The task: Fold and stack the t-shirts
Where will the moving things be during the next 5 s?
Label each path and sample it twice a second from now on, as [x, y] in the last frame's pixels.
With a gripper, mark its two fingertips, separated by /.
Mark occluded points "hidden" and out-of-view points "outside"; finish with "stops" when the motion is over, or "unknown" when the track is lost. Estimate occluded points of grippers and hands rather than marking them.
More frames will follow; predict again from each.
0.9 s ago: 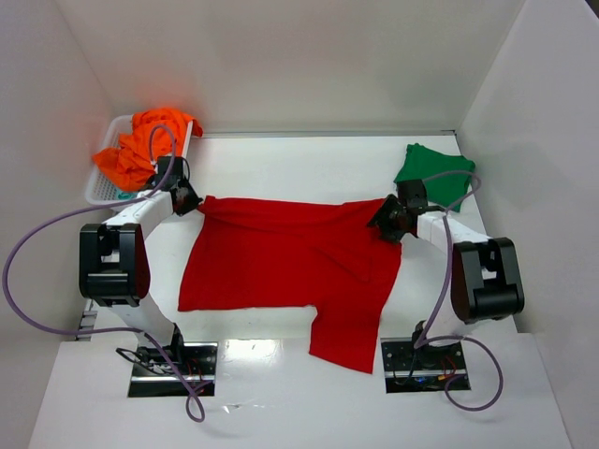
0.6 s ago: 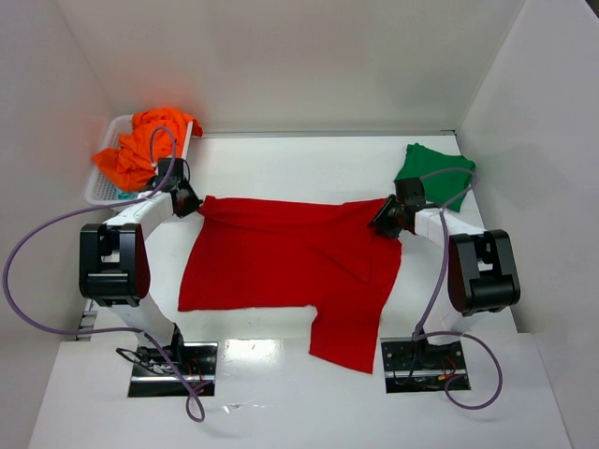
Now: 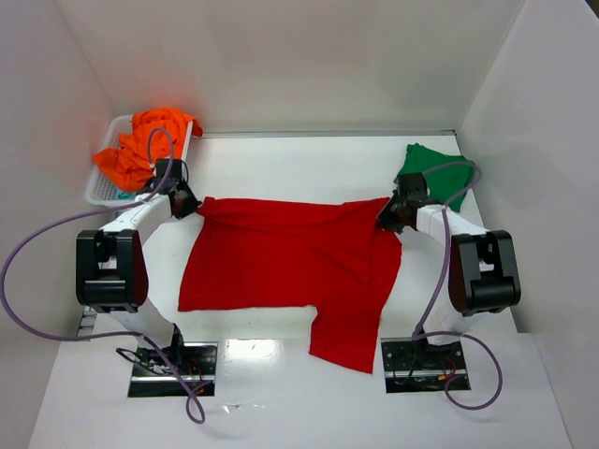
left gripper: [201, 203]/[197, 209] [202, 212]/[198, 217] [204, 221]/[198, 229] [207, 201]/[181, 217] [230, 203]/[203, 210] [233, 213]/[209, 215] [224, 213]/[206, 215] [213, 211]/[202, 213] [205, 210]/[198, 211] stops
right gripper: [377, 220]/[380, 224] [395, 216]/[398, 221] [395, 216]/[398, 221] [395, 217]/[398, 222] [394, 218]/[397, 222] [394, 219]/[397, 223] [396, 219]/[398, 224] [398, 220]/[400, 224] [397, 218]/[399, 222] [388, 211]/[391, 215] [379, 204]/[382, 208]

